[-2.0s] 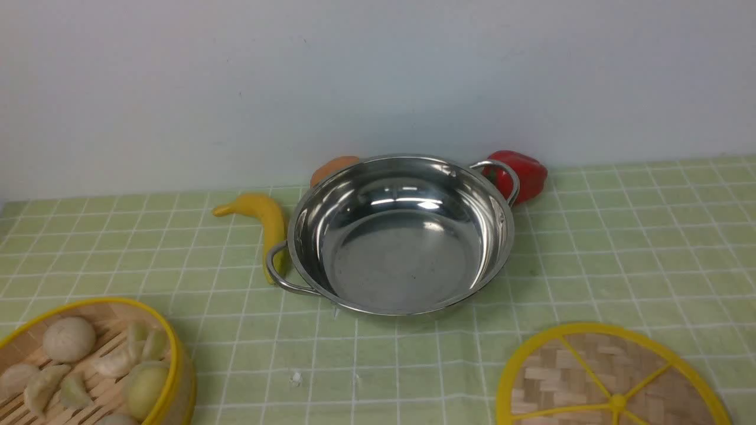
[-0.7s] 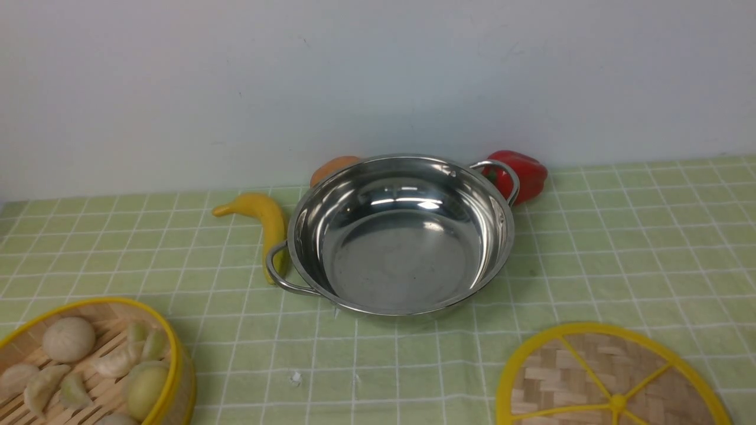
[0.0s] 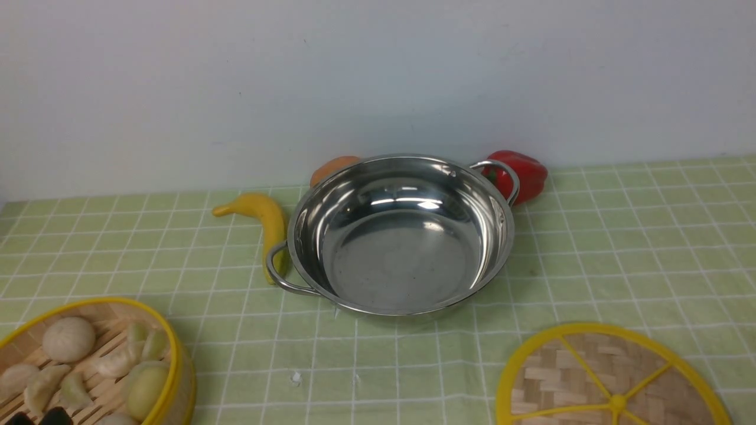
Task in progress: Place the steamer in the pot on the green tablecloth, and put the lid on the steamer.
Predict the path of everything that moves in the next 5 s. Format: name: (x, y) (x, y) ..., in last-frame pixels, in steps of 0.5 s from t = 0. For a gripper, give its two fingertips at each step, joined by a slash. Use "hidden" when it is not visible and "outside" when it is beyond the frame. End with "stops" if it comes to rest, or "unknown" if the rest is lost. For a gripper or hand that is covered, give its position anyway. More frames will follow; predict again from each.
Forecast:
bamboo steamer with dumplings: (84, 382) (84, 382) (84, 382) (84, 382) (84, 382) (84, 382) (84, 382) (84, 382) (70, 383) (57, 384) (177, 286)
robot's left gripper: outside/(66, 424) outside outside outside outside outside outside outside outside outside (105, 323)/(107, 328)

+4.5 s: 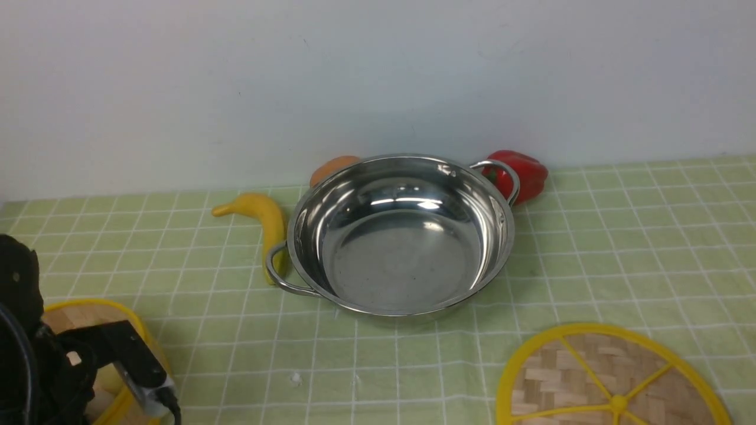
bamboo steamer with dumplings: (57, 384) (177, 286) (297, 189) (357, 170) (378, 203) (399, 236) stops
robot's left gripper: outside (105, 323)/(107, 328) (275, 223)/(275, 229) (358, 248)/(358, 253) (377, 276)/(377, 280) (385, 276)/(384, 291) (377, 207)/(386, 251) outside outside (7, 101)/(13, 102) outside

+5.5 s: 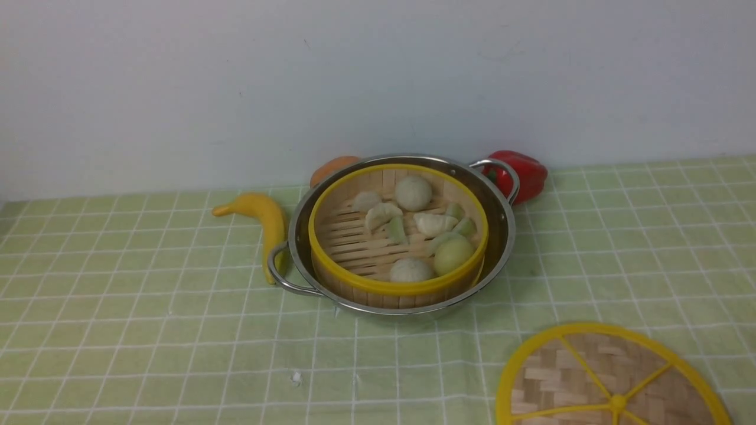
yellow-rimmed woven lid: (615, 407) (615, 407) (615, 407) (615, 407) (615, 407) (615, 407) (615, 407) (615, 407) (615, 407) (539, 321) (462, 234)
robot's right gripper: outside outside outside outside outside (671, 329)/(693, 325) (638, 396)/(659, 382) (614, 396)/(634, 384) (610, 404)/(623, 397) (599, 280)/(614, 275) (482, 171)/(494, 163)

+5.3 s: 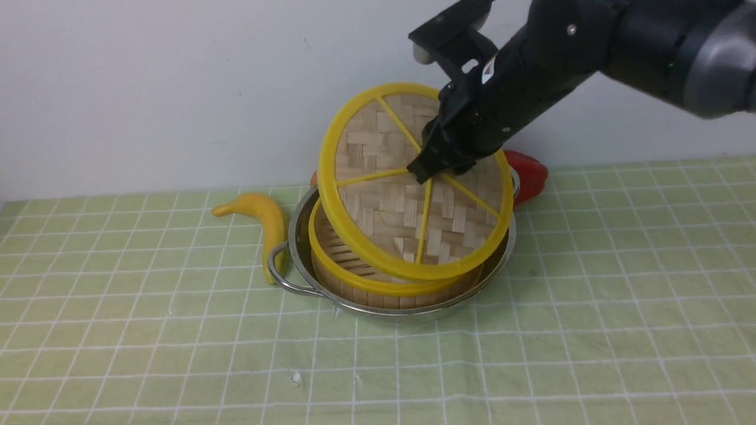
yellow-rimmed woven lid: (416, 182) (410, 190) (404, 198) (404, 204) (398, 198) (402, 189) (401, 203) (399, 206) (398, 210) (397, 215) (397, 221)
robot's right gripper: (428, 167)/(438, 159) (412, 186)/(421, 178) (409, 181)/(418, 173) (404, 182)/(413, 174) (400, 176)/(409, 168) (401, 171)/(410, 163) (401, 187)/(410, 179) (398, 181)/(407, 173) (396, 189)/(405, 182) (395, 197)/(403, 189) (391, 195)/(400, 186)

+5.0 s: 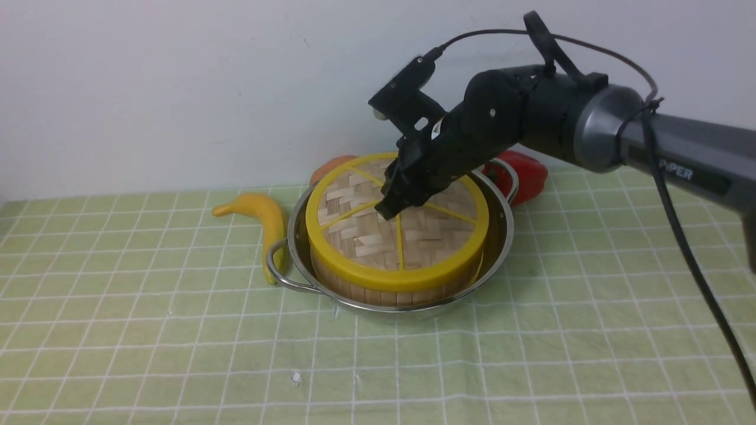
robot's right gripper: (391, 195)/(400, 186) (385, 164)/(407, 143) (387, 179)/(410, 158) (423, 52)/(423, 52) (405, 8)/(407, 8) outside outside outside outside outside outside

